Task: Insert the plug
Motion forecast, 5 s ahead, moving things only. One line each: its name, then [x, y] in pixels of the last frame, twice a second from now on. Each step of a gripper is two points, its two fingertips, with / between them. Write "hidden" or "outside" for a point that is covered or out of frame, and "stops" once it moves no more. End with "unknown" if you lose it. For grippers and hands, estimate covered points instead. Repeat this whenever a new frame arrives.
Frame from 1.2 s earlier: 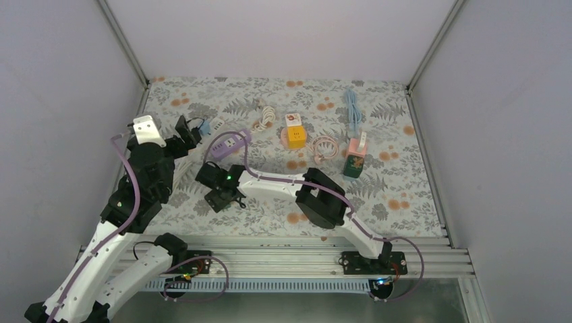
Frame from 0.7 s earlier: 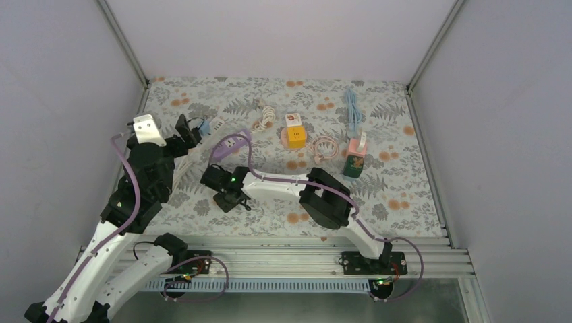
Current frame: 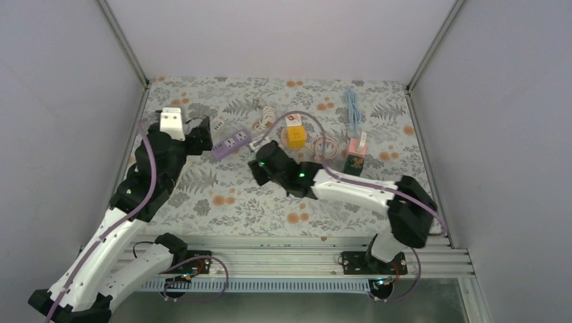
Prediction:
small green plug: hidden [262, 145] [263, 145] [258, 145] hidden [246, 131] hidden hidden hidden hidden hidden
robot's left gripper: [173, 117]/[208, 118] [226, 125]/[249, 139] [251, 139]/[260, 149] [255, 143]/[262, 150] [257, 145]/[260, 149] [246, 131]/[252, 136] [237, 136]/[241, 142] [225, 136]/[230, 141] [226, 136]/[231, 141] [229, 135]/[233, 140] [231, 140]/[235, 144]
robot's right gripper: [249, 164]/[260, 158] [260, 149]/[271, 140] [258, 154]/[266, 142] [253, 154]/[261, 141] [250, 153]/[257, 140] [257, 164]/[273, 141] [291, 138]/[315, 127] [300, 143]/[323, 138] [298, 151]/[320, 146] stops

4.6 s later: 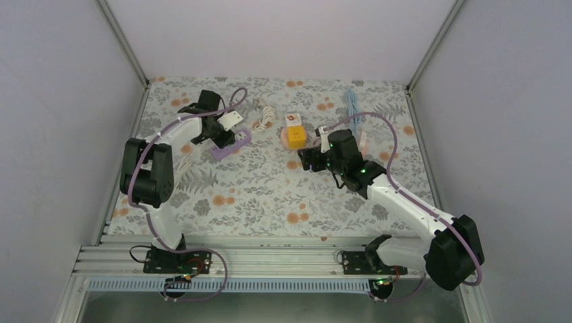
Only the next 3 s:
robot's left gripper: [229, 137]/[233, 141] [231, 140]/[235, 144] [231, 137]/[236, 142] [224, 124]/[240, 137] [175, 86]/[207, 90] [148, 127]/[182, 123] [121, 142]/[157, 136]
robot's right gripper: [299, 151]/[321, 146] [299, 152]/[321, 147] [298, 152]/[320, 147] [298, 150]/[321, 146] [314, 137]/[339, 139] [385, 125]/[413, 137] [394, 136]/[422, 150]

